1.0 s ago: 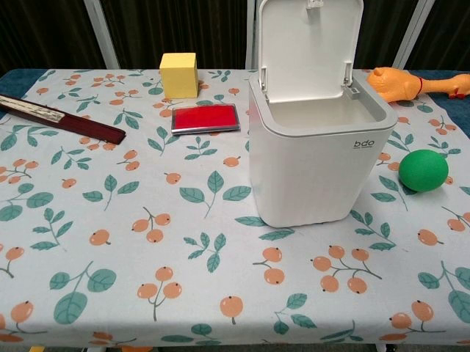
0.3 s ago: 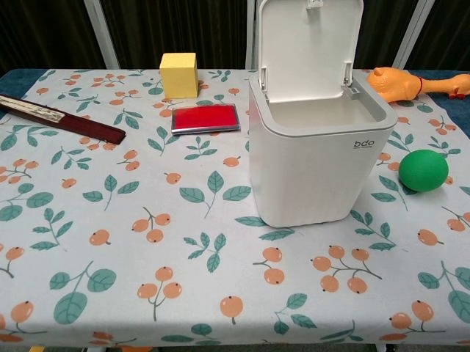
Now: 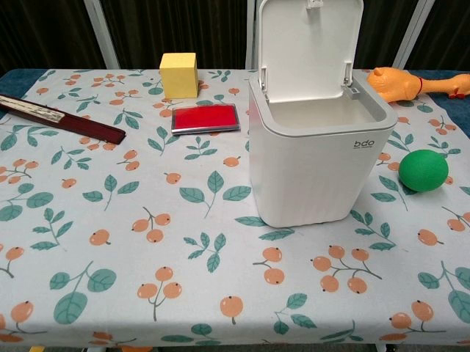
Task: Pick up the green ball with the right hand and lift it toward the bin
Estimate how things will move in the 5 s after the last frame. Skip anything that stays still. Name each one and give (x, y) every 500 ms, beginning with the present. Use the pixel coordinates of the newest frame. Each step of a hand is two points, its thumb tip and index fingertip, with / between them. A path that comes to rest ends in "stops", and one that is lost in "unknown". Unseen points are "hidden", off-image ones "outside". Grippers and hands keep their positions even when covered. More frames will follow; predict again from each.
green ball: (423, 170) (423, 170) (423, 170) (423, 170) (429, 151) (458, 52) (419, 16) (366, 39) hidden hidden hidden
five-fingered robot hand: outside (443, 186)/(400, 120) (431, 201)/(386, 143) (424, 197)/(385, 151) (422, 194)/(393, 167) outside (416, 51)/(380, 12) (366, 78)/(320, 28) (377, 80)/(325, 1) outside outside

